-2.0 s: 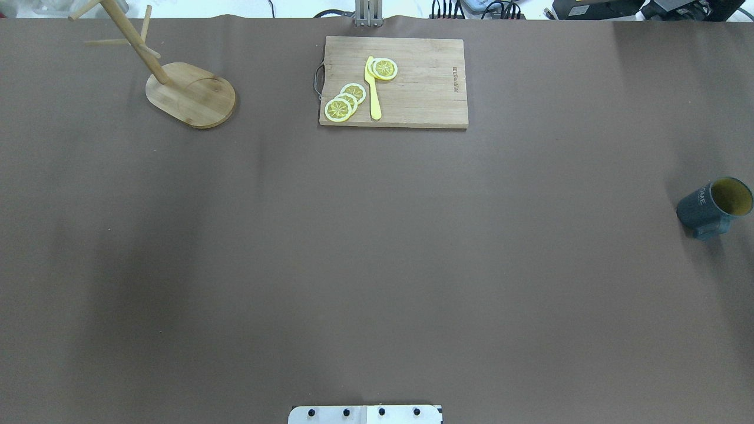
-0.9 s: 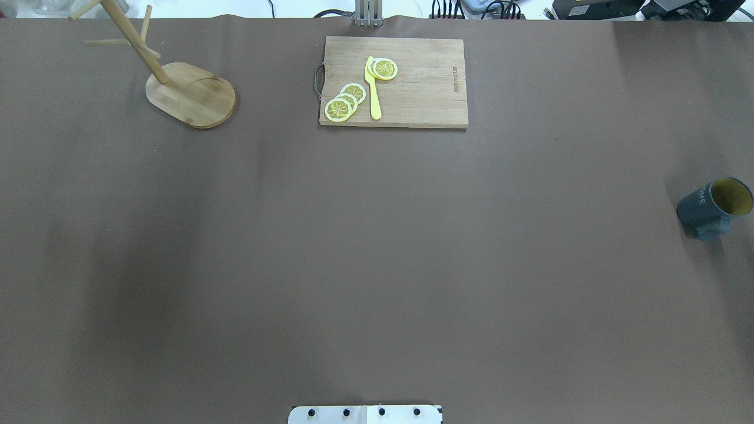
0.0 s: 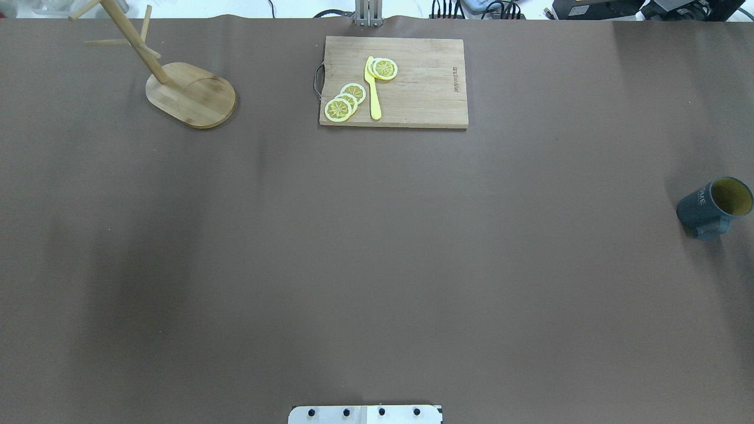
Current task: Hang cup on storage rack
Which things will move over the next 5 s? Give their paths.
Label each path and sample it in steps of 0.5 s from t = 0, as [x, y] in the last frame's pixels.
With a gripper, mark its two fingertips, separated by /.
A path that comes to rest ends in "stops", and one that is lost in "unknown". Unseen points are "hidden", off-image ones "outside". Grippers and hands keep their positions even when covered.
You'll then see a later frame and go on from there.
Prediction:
blue mug with yellow interior: [714, 207] [714, 207] [714, 207] [714, 207] [714, 207] [713, 206] [677, 188] [557, 162] [415, 182] [370, 214] [360, 243]
robot's right gripper: outside outside outside [741, 191]/outside [735, 203]/outside [742, 203]/[747, 203] [715, 181]/[716, 182] [581, 165]/[582, 166] [435, 188]/[437, 189] [379, 229]/[380, 231] [380, 250]/[382, 251]

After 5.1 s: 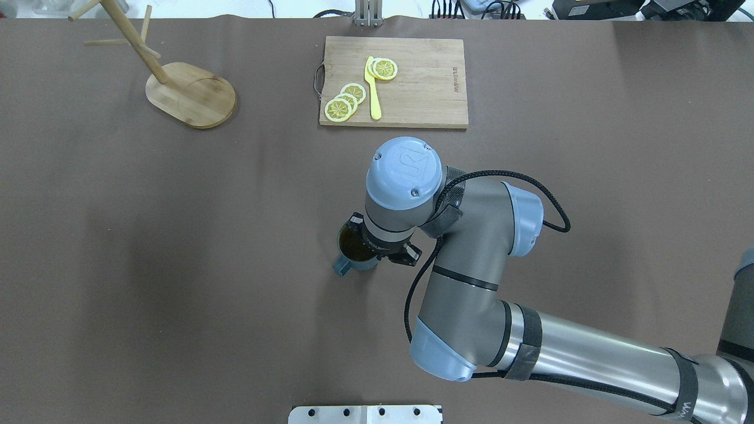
robot's left gripper: outside outside/[1, 132] [18, 135]/[59, 137] [114, 151]/[153, 160] [245, 177]/[283, 190] [302, 191]/[335, 208] [305, 217]/[337, 241] [318, 258]/[346, 284] [324, 271]/[351, 297] [325, 268]/[350, 294] [319, 256]/[344, 280]
robot's right gripper: [381, 252]/[382, 253] [380, 258]/[383, 260] [370, 247]/[396, 262] [412, 211]/[457, 235] [474, 178]/[521, 195] [510, 164]/[558, 178] [530, 158]/[578, 170] [540, 153]/[588, 163] [545, 154]/[593, 165] stops

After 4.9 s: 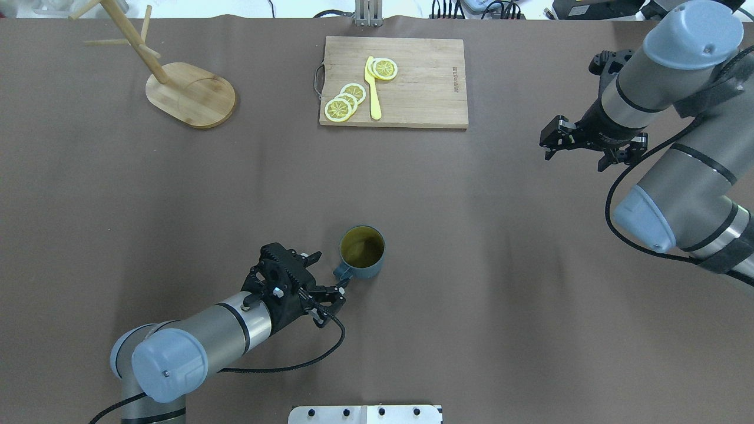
blue mug with yellow interior: [360, 253] [360, 253] [361, 252] [360, 242] [339, 192] [291, 135] [229, 80] [192, 42] [191, 16] hidden hidden
robot's left gripper: [320, 257]/[345, 281] [323, 254]/[348, 278] [332, 256]/[349, 272] [341, 254]/[348, 261] [316, 201]/[324, 206] [267, 138]/[274, 139] [198, 84]/[205, 80] [166, 46]/[171, 38] [168, 18]/[170, 7] outside outside

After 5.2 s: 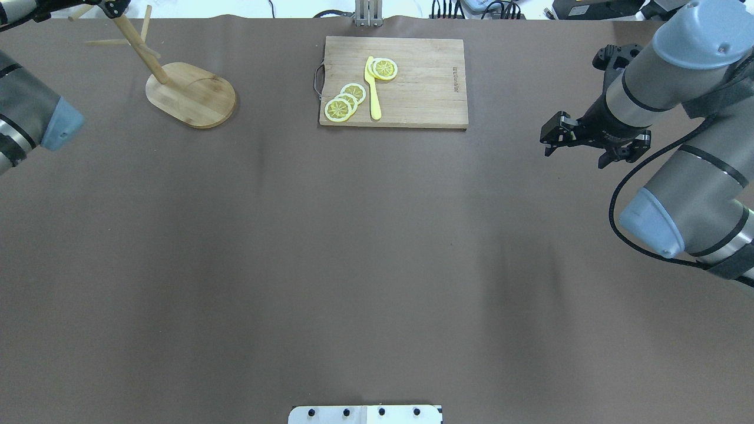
blue mug with yellow interior: hidden hidden [162, 2] [156, 3] [153, 5] [151, 6] stops
robot's left gripper: outside outside outside outside [134, 4]/outside [131, 7]/outside [129, 10]/outside [130, 14]/outside [131, 30]/outside [105, 43]/outside [70, 93]/[61, 58]

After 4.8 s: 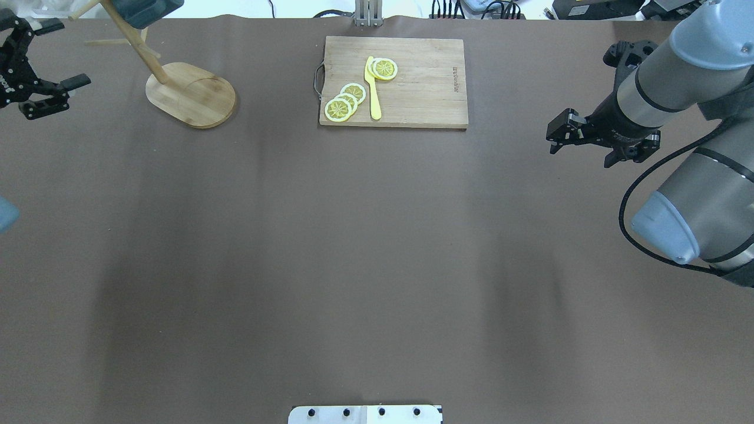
robot's left gripper: [88, 75]/[64, 26] [54, 98]/[58, 76] [10, 73]/[35, 69] outside/[14, 80] outside outside outside outside stops
robot's right gripper: [555, 150]/[605, 162] [556, 149]/[606, 160] [561, 144]/[612, 154] [602, 122]/[655, 129] [697, 107]/[752, 107] outside outside outside outside outside outside

